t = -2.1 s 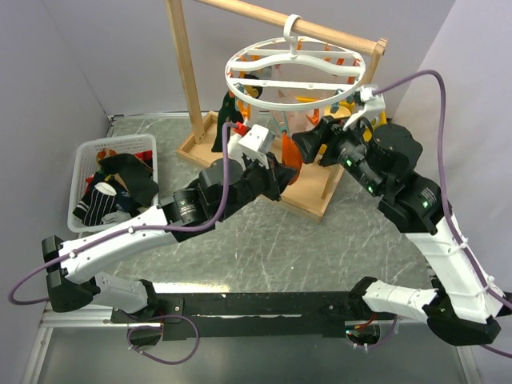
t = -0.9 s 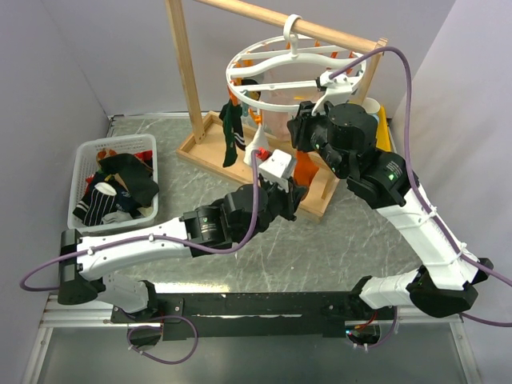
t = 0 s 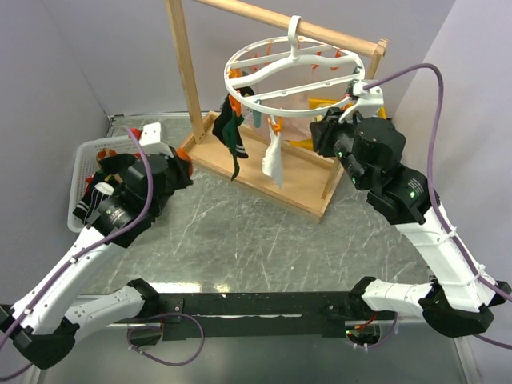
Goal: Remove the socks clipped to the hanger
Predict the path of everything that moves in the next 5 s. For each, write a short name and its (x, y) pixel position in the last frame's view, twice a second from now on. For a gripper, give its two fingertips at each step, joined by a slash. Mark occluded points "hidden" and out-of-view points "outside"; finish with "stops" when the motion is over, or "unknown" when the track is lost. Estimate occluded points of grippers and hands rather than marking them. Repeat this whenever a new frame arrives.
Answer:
orange sock: (183, 162) hidden hidden (129, 162) (125, 162) (123, 163) hidden hidden (125, 164) stops
white sock: (273, 158) (293, 150) (290, 147) (296, 147) stops
dark green sock: (233, 141) (249, 153) (254, 146) (255, 148) (252, 150) (251, 149) (252, 152) (253, 153) hidden (253, 152) (253, 152)
black sock with white stripes: (230, 123) (227, 138) (242, 126) (238, 134) stops
round white clip hanger: (294, 76) (296, 73) (302, 67) stops
robot's left gripper: (188, 162)/(188, 162) (148, 150)/(148, 150) (126, 136)/(126, 136) (122, 161)/(135, 151) (112, 135)/(115, 133) (131, 173)/(131, 173) (136, 173)/(137, 173) (175, 139)/(197, 137) (255, 154)/(279, 166) (279, 159)/(308, 172) (280, 152)/(311, 162)
robot's right gripper: (314, 124)/(323, 124) (324, 136)/(346, 136) (317, 167)/(346, 163) (320, 170)/(348, 167) (318, 173)/(345, 170) (319, 181)/(345, 177) (320, 185)/(347, 182) (320, 181)/(349, 177) (334, 172)/(363, 177) (336, 186)/(365, 195) (332, 183)/(362, 186)

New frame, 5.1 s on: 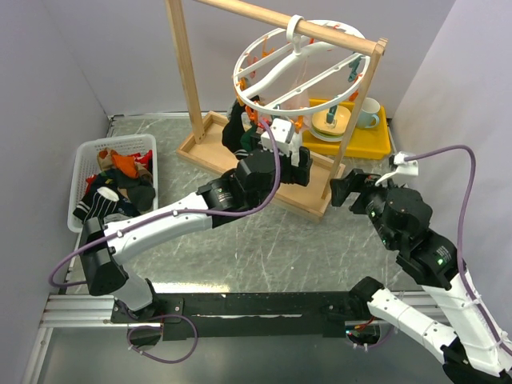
white sock: (294, 149) (293, 150) (290, 152) (287, 154) (285, 162) (260, 204) (215, 196) (165, 189) (121, 184) (118, 182) (116, 181)
robot's left gripper: (280, 150)/(311, 160) (280, 157)/(307, 163) (289, 161)/(289, 161) (293, 167)/(293, 167) (288, 168)/(288, 168) (262, 203)/(262, 203) (203, 177)/(203, 177) (130, 160)/(130, 160) (106, 161)/(135, 149) (143, 153)/(173, 146) (209, 159)/(234, 161)
robot's right gripper: (332, 179)/(362, 182) (328, 153)/(359, 154) (298, 141)/(322, 138) (287, 133)/(312, 127) (293, 124)/(301, 121) (294, 123)/(301, 121) (297, 137)/(327, 130) (314, 167)/(343, 161) (329, 181)/(358, 176) (323, 188)/(351, 183) (318, 197)/(345, 193)

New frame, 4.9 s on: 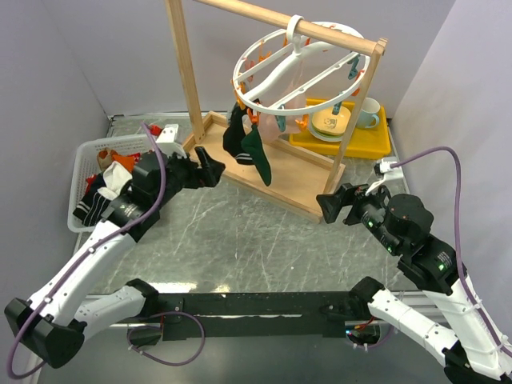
dark green sock: (256, 153) (259, 153) (264, 153) (262, 160) (259, 167) (261, 169) (268, 174) (263, 177) (192, 157) (136, 146) (131, 155)
black sock with white stripes: (238, 135) (239, 135) (241, 133) (241, 135) (240, 137) (239, 137) (241, 136) (244, 140) (255, 149) (268, 160) (272, 153)
grey sock: hidden hidden hidden hidden hidden hidden hidden (234, 125) (240, 135) (250, 144) (256, 141)
robot's left gripper: (197, 164)/(223, 165) (237, 142)/(260, 146) (258, 142)/(258, 142) (267, 152)/(267, 152) (256, 156)/(256, 156) (258, 158)/(258, 158) (266, 164)/(266, 164) (268, 177)/(268, 177) (221, 171)/(221, 171) (130, 133)/(130, 133) (112, 146)/(137, 134)
robot's right gripper: (319, 195)/(347, 190) (318, 201)/(344, 197) (321, 202)/(348, 198) (306, 169)/(328, 165) (263, 143)/(287, 137) (253, 129)/(278, 123) (251, 129)/(270, 125) (264, 128)/(272, 127) (276, 131)/(285, 130) (306, 129)/(315, 128) (316, 128)/(324, 128)

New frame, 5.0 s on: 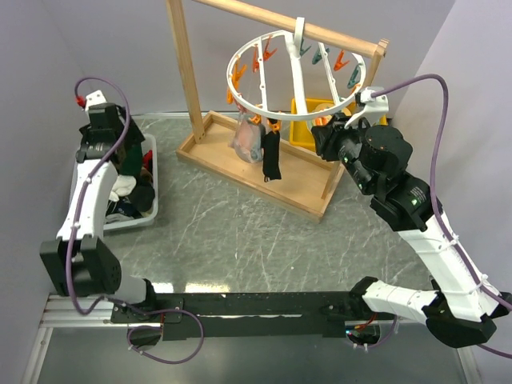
black sock with white stripes: (272, 152) (272, 162) (268, 155) (268, 157) (273, 157) (272, 156) (275, 161) (279, 170) (281, 175) (279, 190) (254, 204)
robot's left gripper: (111, 147)/(135, 135) (182, 150)/(204, 147) (237, 162)/(260, 169) (258, 168)/(281, 179) (265, 163)/(283, 170) (275, 166)/(275, 166) (280, 170)/(280, 170) (283, 175)/(283, 175) (286, 181)/(286, 181) (286, 186)/(286, 186) (256, 201)/(256, 201)
robot's right gripper: (316, 128)/(324, 128) (313, 129)/(321, 128) (309, 130)/(317, 129) (308, 130)/(316, 129) (306, 130)/(314, 130) (303, 137)/(318, 135) (285, 146)/(307, 141) (268, 143)/(289, 138) (265, 136)/(283, 130) (267, 126)/(275, 124) (271, 126)/(278, 124)

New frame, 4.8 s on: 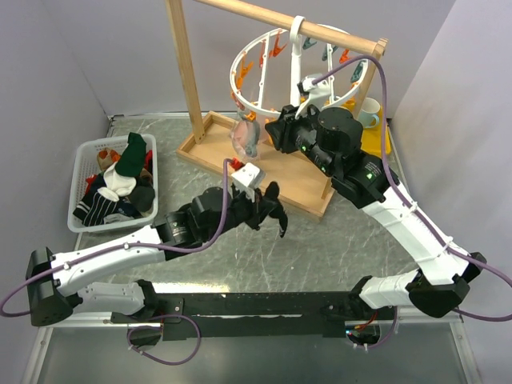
black sock with white stripes: (276, 207) (195, 188) hidden (85, 210) stops
grey sock: (252, 138) (261, 144) (262, 143) (260, 143) (261, 144) (262, 144) (262, 143) (262, 148) (259, 153) (258, 157) (256, 157)
robot's left gripper: (275, 203)/(275, 203) (188, 163)/(188, 163) (116, 160)/(116, 160) (96, 166)/(122, 153) (186, 154)/(213, 155) (244, 156)/(267, 163) (254, 144)/(267, 148) (263, 152)/(263, 152) (261, 158)/(261, 158) (260, 160)/(260, 160) (256, 158)/(256, 158)
robot's right gripper: (268, 124)/(275, 122) (270, 132)/(293, 125) (296, 150)/(319, 145) (309, 161)/(333, 157) (297, 165)/(320, 160) (302, 167)/(325, 161) (306, 169)/(329, 164) (301, 169)/(323, 163) (262, 151)/(285, 141) (249, 138)/(270, 134) (247, 129)/(266, 128)

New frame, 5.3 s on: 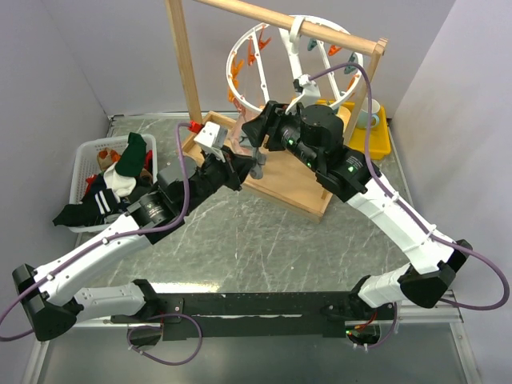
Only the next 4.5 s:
grey sock: (254, 157) (254, 158) (253, 165) (253, 178) hidden (126, 156) (126, 167) stops
robot's left gripper: (255, 159)/(255, 159) (253, 161)/(253, 161) (257, 164)/(257, 164) (235, 187)/(235, 187) (167, 155)/(167, 155) (118, 143)/(118, 143) (114, 160)/(139, 146) (183, 195)/(205, 192) (189, 211)/(210, 213) (185, 207)/(207, 210)
robot's right gripper: (244, 125)/(263, 125) (247, 124)/(266, 125) (253, 121)/(261, 121) (258, 127)/(277, 127) (296, 158)/(320, 156) (313, 198)/(337, 196) (317, 203)/(343, 201) (313, 219)/(338, 216) stops

